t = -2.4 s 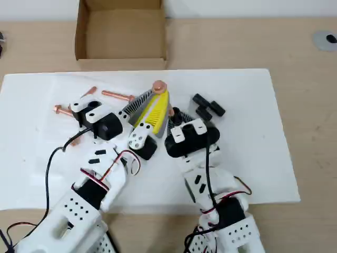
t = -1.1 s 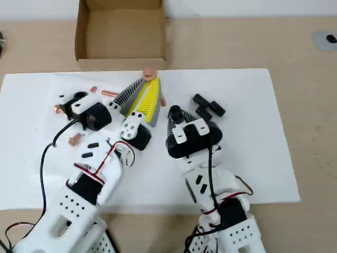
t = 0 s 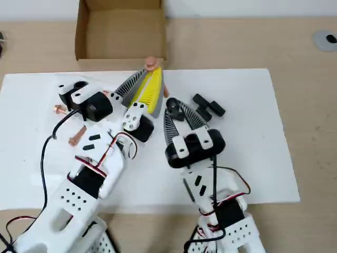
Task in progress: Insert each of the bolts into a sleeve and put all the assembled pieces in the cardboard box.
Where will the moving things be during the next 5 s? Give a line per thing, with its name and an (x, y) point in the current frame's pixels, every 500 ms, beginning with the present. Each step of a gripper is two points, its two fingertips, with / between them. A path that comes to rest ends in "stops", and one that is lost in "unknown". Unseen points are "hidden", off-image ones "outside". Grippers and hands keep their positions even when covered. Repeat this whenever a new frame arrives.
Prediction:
copper bolt: (159, 79) (170, 79) (165, 81) (167, 83) (168, 85) (168, 87) (169, 91) (170, 96) (171, 101) (175, 108) (176, 111)
left gripper: (147, 69)/(160, 67) (158, 67)/(172, 67) (154, 68)/(166, 67) (156, 70)/(168, 69) (157, 71)/(169, 71) (157, 74)/(169, 74) (157, 78)/(170, 78) (157, 84)/(170, 85) (159, 88)/(172, 90) (169, 109)/(180, 108) (169, 111)/(178, 110)

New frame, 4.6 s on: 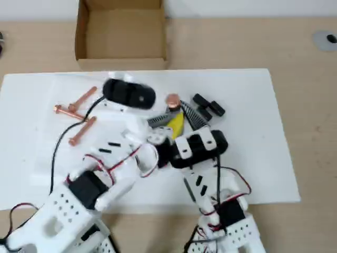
copper bolt: (176, 110) (175, 111) (182, 107) (188, 97) (182, 80) (168, 56) hidden hidden hidden hidden hidden
black sleeve: (175, 106) (174, 107) (181, 104) (188, 95) (181, 77) (167, 52) hidden hidden hidden hidden hidden
left gripper: (171, 114)/(182, 112) (169, 110)/(177, 110) (111, 95)/(119, 94) (50, 107)/(55, 106) (37, 116)/(41, 116) (39, 118)/(43, 117) (50, 123)/(54, 123) (60, 128)/(63, 128) (60, 128)/(63, 128) (60, 129)/(64, 128) (61, 135)/(70, 132)
right gripper: (171, 108)/(181, 101) (168, 109)/(179, 101) (175, 106)/(187, 99) (182, 97)/(195, 91) (175, 80)/(188, 73) (159, 55)/(172, 50) (150, 49)/(161, 44) (142, 44)/(153, 39) (150, 47)/(162, 41) (150, 48)/(166, 38) (154, 48)/(170, 40)

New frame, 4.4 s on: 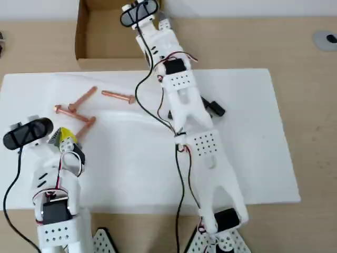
left gripper: (60, 128)/(63, 128) (61, 134)/(69, 131) (62, 140)/(74, 135) (62, 143)/(78, 136) (60, 133)/(74, 126) (58, 122)/(71, 115) (57, 116)/(69, 109) stops
right gripper: (149, 47)/(165, 38) (153, 48)/(169, 39) (157, 48)/(174, 41) (161, 53)/(177, 46) (164, 77)/(177, 67) (168, 100)/(176, 87) (170, 117)/(176, 102) (171, 120)/(177, 106) (172, 121)/(178, 107) (174, 121)/(178, 109) (174, 122)/(177, 112)

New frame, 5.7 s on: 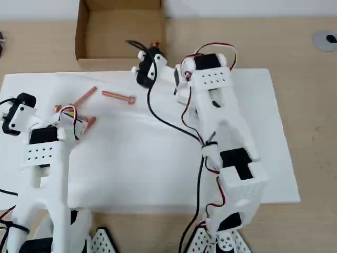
black sleeve: (181, 93) (173, 81) (179, 85) (190, 92) (192, 96) (192, 100) (193, 103) hidden hidden hidden hidden
left gripper: (58, 116)/(72, 110) (65, 115)/(79, 109) (45, 119)/(58, 113) (43, 111)/(56, 105) (43, 114)/(57, 107) (51, 120)/(61, 108) (58, 123)/(63, 103) (55, 123)/(61, 101) (54, 120)/(62, 101) (59, 119)/(66, 102) (62, 114)/(68, 104)
right gripper: (179, 98)/(183, 89) (170, 85)/(175, 76) (176, 90)/(182, 81) (186, 96)/(193, 87) (189, 101)/(195, 92) (189, 105)/(196, 95) (190, 108)/(196, 99) (192, 111)/(199, 102) stops

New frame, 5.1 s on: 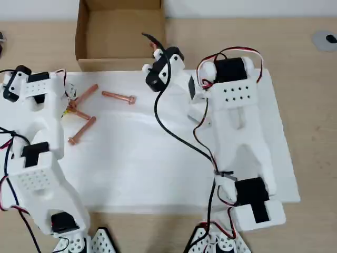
copper bolt: (75, 111) (76, 110) (69, 103) (63, 96) (64, 103) (85, 110) (115, 100) (123, 94) (125, 96) (128, 98) (131, 100)
black sleeve: hidden hidden hidden hidden hidden hidden (209, 104) (191, 106) (178, 111) (165, 115) (159, 117)
copper bolt: (84, 96) (73, 97) (73, 96) stops
copper bolt: (82, 131) (82, 131) (85, 133) (87, 135) (88, 136) (88, 136) hidden hidden hidden hidden hidden
left gripper: (63, 113)/(68, 104) (64, 112)/(67, 104) (58, 102)/(63, 95) (53, 92)/(59, 87) (52, 96)/(60, 90) (70, 98)/(80, 92) (100, 88)/(111, 82) (108, 83)/(120, 78) (110, 85)/(123, 81) (112, 87)/(127, 83) (115, 89)/(131, 86)
right gripper: (192, 111)/(199, 102) (192, 111)/(199, 102) (191, 103)/(199, 94) (190, 95)/(199, 86) (206, 92)/(217, 83) (217, 98)/(231, 91) (201, 107)/(216, 101) (184, 108)/(197, 99) (171, 112)/(184, 104) (159, 117)/(171, 108) (152, 120)/(164, 110)

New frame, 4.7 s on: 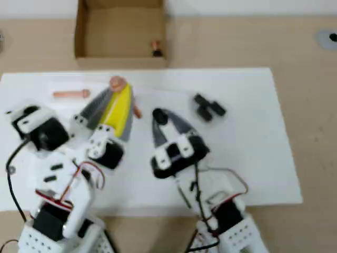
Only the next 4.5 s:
copper bolt: (128, 99) (133, 100) (138, 102) (142, 104) (143, 106) (149, 116) (150, 123) (155, 123) (169, 115) (175, 104)
black sleeve: (160, 116) (158, 118) (156, 119) (154, 121) (155, 121) (156, 122) (155, 123) (158, 120) (170, 115) (178, 104)
left gripper: (112, 88)/(128, 84) (117, 90)/(133, 87) (123, 92)/(138, 89) (127, 94)/(142, 91) (128, 97)/(143, 94) (138, 107)/(152, 106) (138, 118)/(152, 117) (122, 122)/(136, 120) (84, 118)/(99, 114) (49, 128)/(61, 121)
right gripper: (154, 119)/(165, 110) (151, 120)/(163, 111) (149, 122)/(160, 112) (147, 123)/(158, 113) (148, 123)/(159, 113) (150, 124)/(159, 113) (149, 126)/(158, 114) (152, 124)/(162, 113) (163, 116)/(175, 106) (169, 109)/(183, 96)

